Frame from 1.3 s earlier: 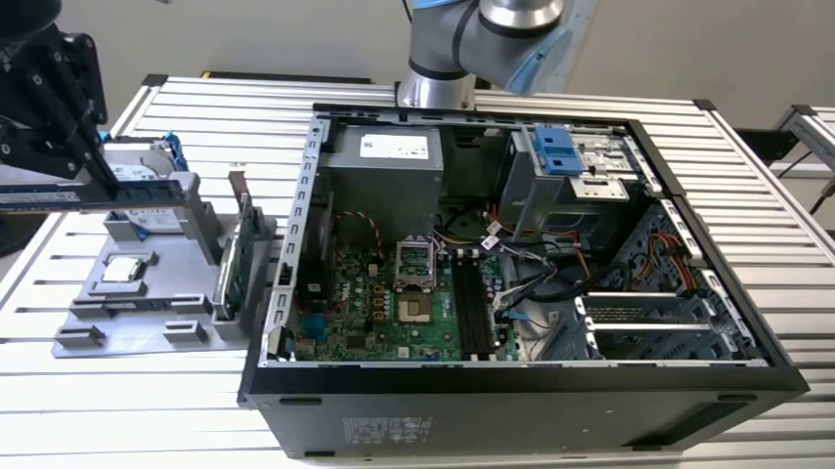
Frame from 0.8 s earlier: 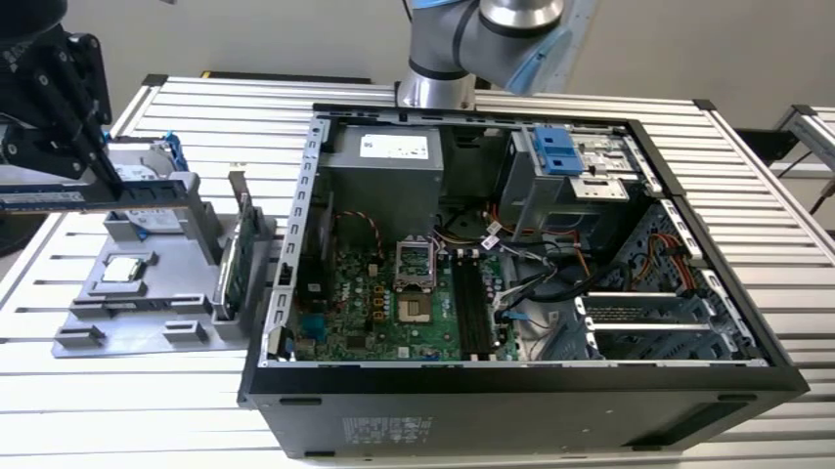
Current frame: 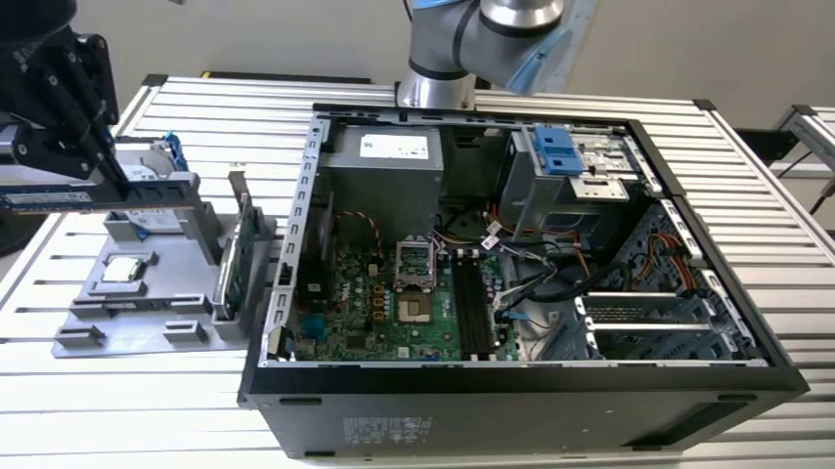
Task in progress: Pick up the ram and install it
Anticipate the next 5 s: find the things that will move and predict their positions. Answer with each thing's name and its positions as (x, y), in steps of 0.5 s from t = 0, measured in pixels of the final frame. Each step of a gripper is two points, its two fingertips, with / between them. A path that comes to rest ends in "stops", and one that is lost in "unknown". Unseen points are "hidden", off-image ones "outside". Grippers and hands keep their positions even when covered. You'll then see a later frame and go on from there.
RAM stick: (94, 197) (98, 197) (102, 197) (106, 197) (110, 197) (114, 197) (118, 197) (123, 197) (129, 197) (135, 197) (142, 197)
gripper: (111, 199)/(111, 199) (115, 199)/(115, 199) (119, 199)/(119, 199) (122, 199)/(122, 199) (126, 199)/(126, 199) (130, 199)/(130, 199) (134, 199)/(134, 199) (139, 199)/(139, 199) (146, 199)/(146, 199) (152, 199)/(152, 199) (159, 199)/(159, 199)

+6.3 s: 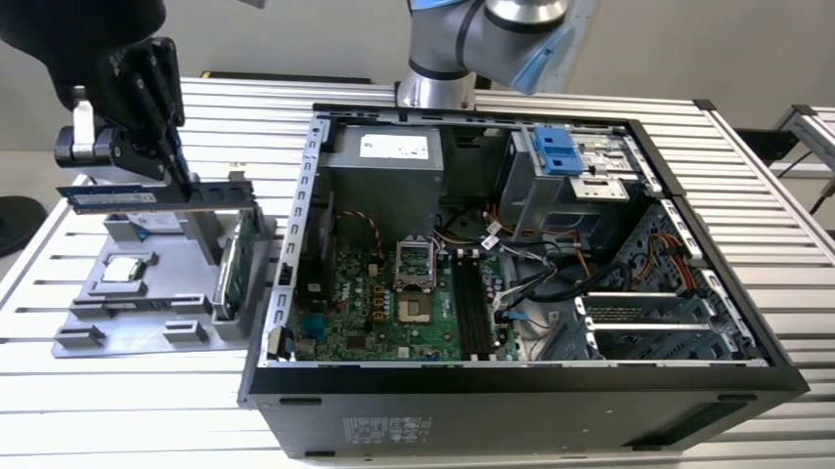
RAM stick: (158, 197) (164, 197) (169, 197) (175, 197) (181, 197) (187, 197) (193, 198) (199, 198) (204, 198) (210, 198) (216, 198)
gripper: (175, 199)/(175, 199) (181, 199)/(181, 199) (187, 199)/(187, 199) (192, 199)/(192, 199) (198, 199)/(198, 199) (204, 199)/(204, 199) (210, 199)/(210, 199) (216, 199)/(216, 199) (222, 199)/(222, 199) (228, 199)/(228, 199) (234, 199)/(234, 199)

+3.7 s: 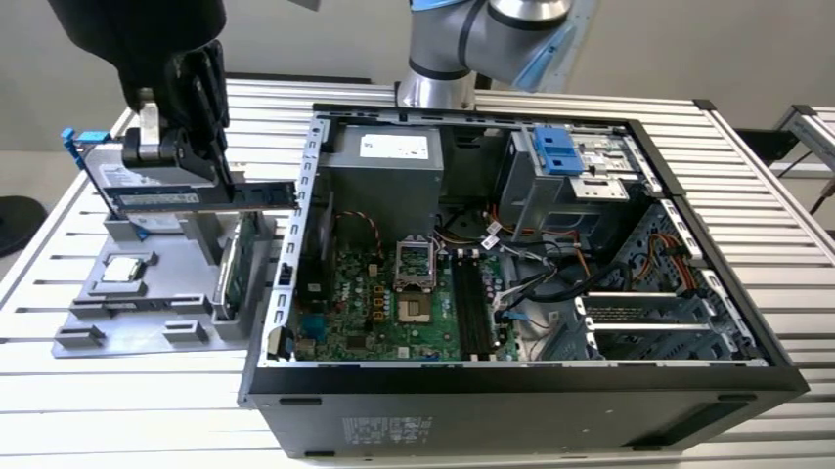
RAM stick: (201, 198) (207, 198) (212, 198) (218, 198) (223, 198) (229, 198) (235, 199) (240, 199) (247, 199) (253, 199) (260, 199)
gripper: (219, 199)/(219, 199) (225, 199)/(225, 199) (231, 199)/(231, 199) (236, 199)/(236, 199) (242, 199)/(242, 199) (248, 199)/(248, 199) (254, 199)/(254, 199) (260, 199)/(260, 199) (266, 199)/(266, 199) (272, 199)/(272, 199) (278, 199)/(278, 199)

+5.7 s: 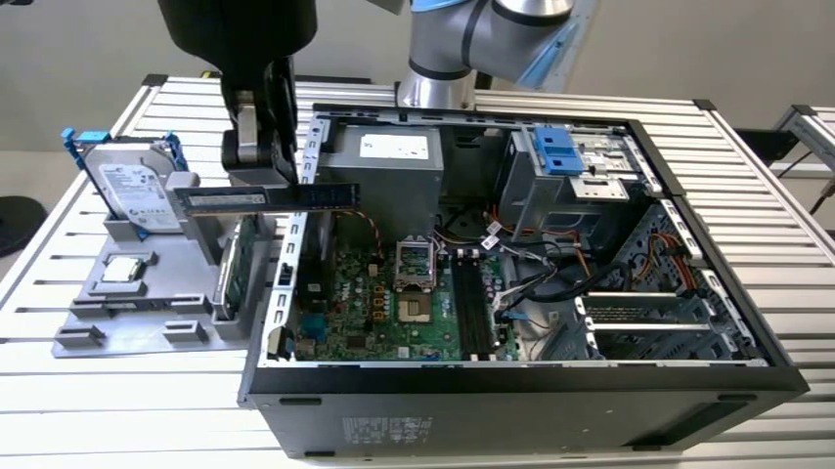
RAM stick: (267, 199) (274, 199) (280, 199) (287, 199) (293, 199) (299, 199) (306, 199) (312, 199) (317, 199) (323, 199) (329, 199)
gripper: (286, 199)/(286, 199) (292, 199)/(292, 199) (298, 199)/(298, 199) (304, 199)/(304, 199) (310, 199)/(310, 199) (316, 199)/(316, 199) (322, 200)/(322, 200) (328, 200)/(328, 200) (334, 200)/(334, 200) (340, 200)/(340, 200) (345, 200)/(345, 200)

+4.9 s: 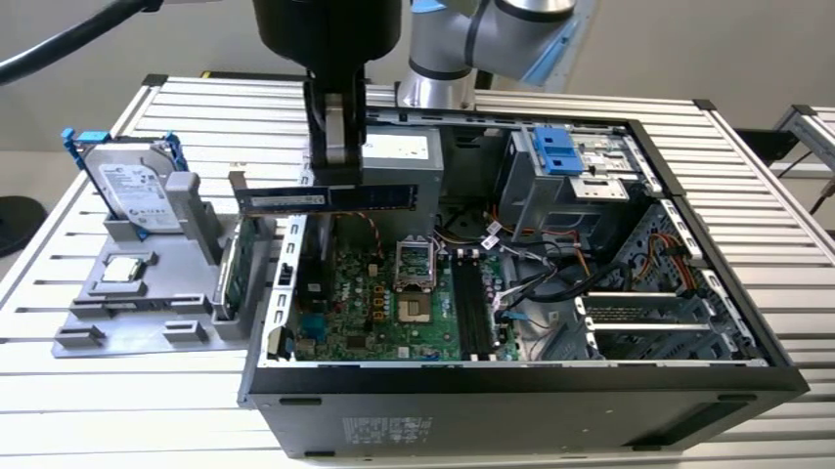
RAM stick: (327, 199) (334, 199) (340, 199) (345, 199) (351, 199) (356, 199) (362, 199) (368, 200) (374, 200) (380, 201) (385, 201)
gripper: (344, 200)/(344, 200) (350, 200)/(350, 200) (356, 200)/(356, 200) (362, 200)/(362, 200) (368, 200)/(368, 200) (373, 200)/(373, 200) (379, 200)/(379, 200) (385, 200)/(385, 200) (390, 200)/(390, 200) (396, 200)/(396, 200) (402, 200)/(402, 200)

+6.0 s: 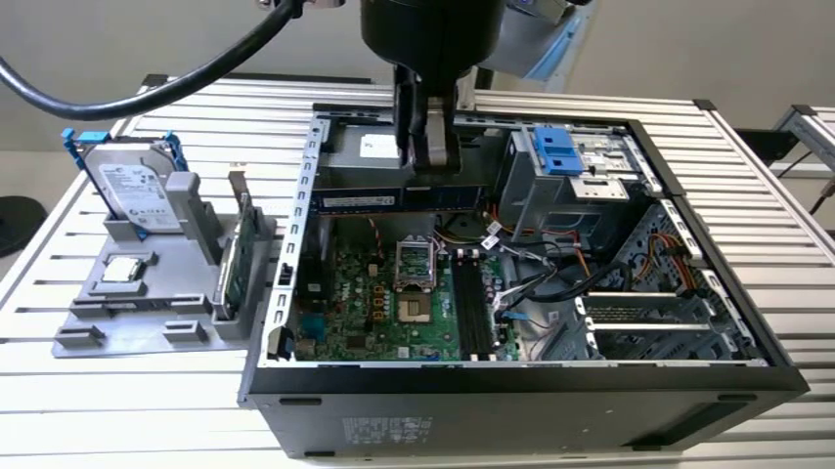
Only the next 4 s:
RAM stick: (395, 201) (401, 201) (406, 201) (410, 201) (414, 201) (419, 201) (423, 201) (427, 201) (432, 201)
gripper: (413, 200)/(413, 200) (418, 200)/(418, 200) (423, 200)/(423, 200) (426, 200)/(426, 200) (431, 200)/(431, 200) (435, 200)/(435, 200) (440, 200)/(440, 200) (444, 200)/(444, 200) (448, 200)/(448, 200)

